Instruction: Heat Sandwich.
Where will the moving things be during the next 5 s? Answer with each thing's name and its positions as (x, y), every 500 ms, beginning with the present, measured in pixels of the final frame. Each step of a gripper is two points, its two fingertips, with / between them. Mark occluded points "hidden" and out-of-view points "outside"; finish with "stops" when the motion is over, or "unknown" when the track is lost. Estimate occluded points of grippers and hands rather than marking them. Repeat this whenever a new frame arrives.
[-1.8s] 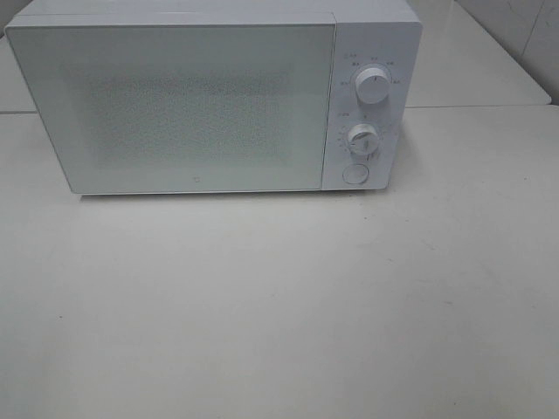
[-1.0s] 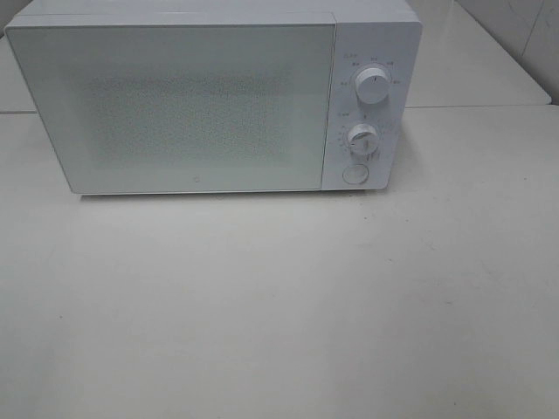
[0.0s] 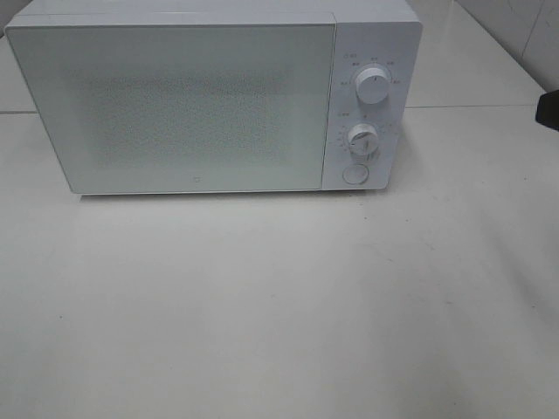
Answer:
black robot gripper: (536, 118)/(542, 98) (490, 134)/(496, 120) (444, 151)/(450, 143) (409, 165)/(416, 160) (383, 178)/(390, 174) (362, 184)/(369, 181) (396, 172)/(399, 167) (401, 201)/(402, 194) (394, 206)/(394, 199) (377, 195)/(377, 189) (364, 185)/(364, 179)

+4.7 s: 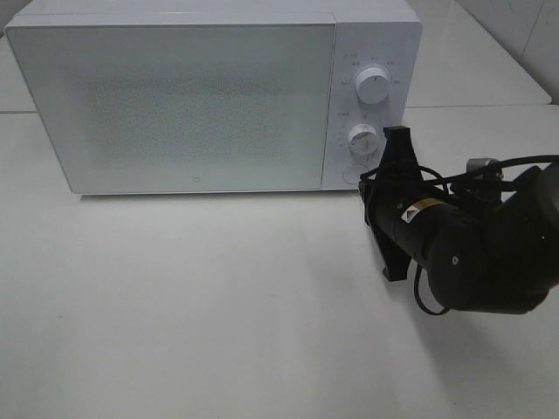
white microwave door: (183, 111) (183, 111) (183, 111) (183, 111) (183, 111) (183, 111) (183, 111) (172, 129) (125, 180) (94, 201) (94, 201)
black robot gripper: (369, 189)/(369, 182) (360, 183)/(360, 178) (356, 179)/(356, 174) (358, 178)/(358, 173) (359, 178)/(359, 173) (357, 177)/(358, 172) (353, 176)/(354, 171) (352, 175)/(353, 169) stops

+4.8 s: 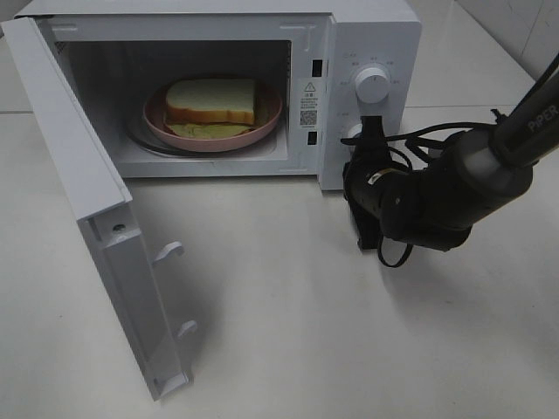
black robot gripper: (352, 173)/(352, 168) (351, 172)/(350, 167) (348, 188)/(346, 182) (348, 220)/(345, 217) (354, 213)/(355, 210) (379, 232)/(376, 227) (378, 223)/(373, 208) (383, 246)/(371, 178) (367, 247)/(356, 175) (303, 222)/(297, 154) (262, 193)/(259, 131)

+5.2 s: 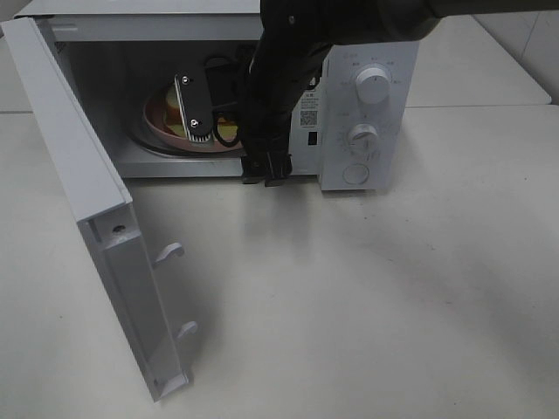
pink plate with sandwich: (213, 114) (213, 114) (213, 113) (214, 111) (216, 112) (215, 113) (213, 116) (208, 121) (222, 134) (241, 148) (276, 165)
black robot gripper: (245, 182)/(244, 122) (224, 169)/(224, 116) (212, 160)/(213, 120) (211, 149)/(211, 132) (212, 145)/(212, 136) (216, 146)/(216, 138) (221, 150)/(221, 141) (228, 157)/(226, 148) (250, 172)/(248, 163) (276, 189)/(274, 180) (317, 207)/(315, 198)

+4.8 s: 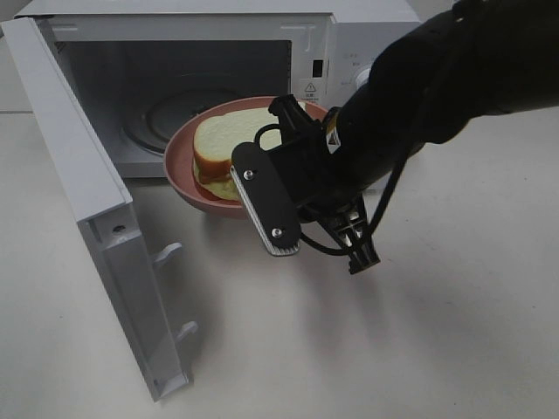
pink plate with sandwich: (252, 157) (312, 177) (372, 198) (434, 213) (510, 209) (552, 199) (555, 217) (557, 235) (557, 253) (557, 264) (557, 264)
black robot gripper: (292, 199)/(289, 190) (356, 220)/(353, 210) (420, 240)/(418, 230) (479, 256)/(478, 246) (519, 252)/(521, 242) (533, 239)/(537, 230) (533, 250)/(539, 242) (533, 261)/(540, 253) (531, 273)/(539, 265) (524, 284)/(534, 276) (515, 286)/(539, 272)

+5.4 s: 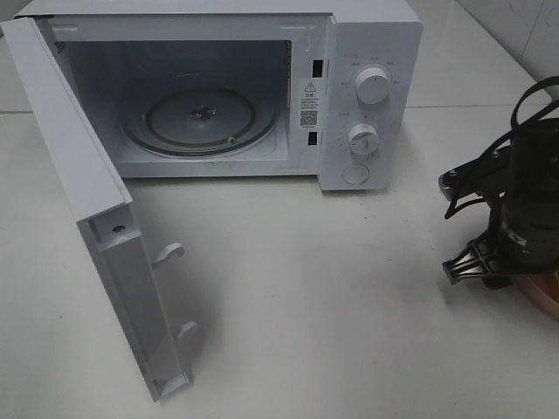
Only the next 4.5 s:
black robot gripper: (498, 286)/(542, 266) (484, 273)/(531, 252) (495, 248)/(541, 230) (523, 237)/(556, 222) outside outside outside outside outside outside

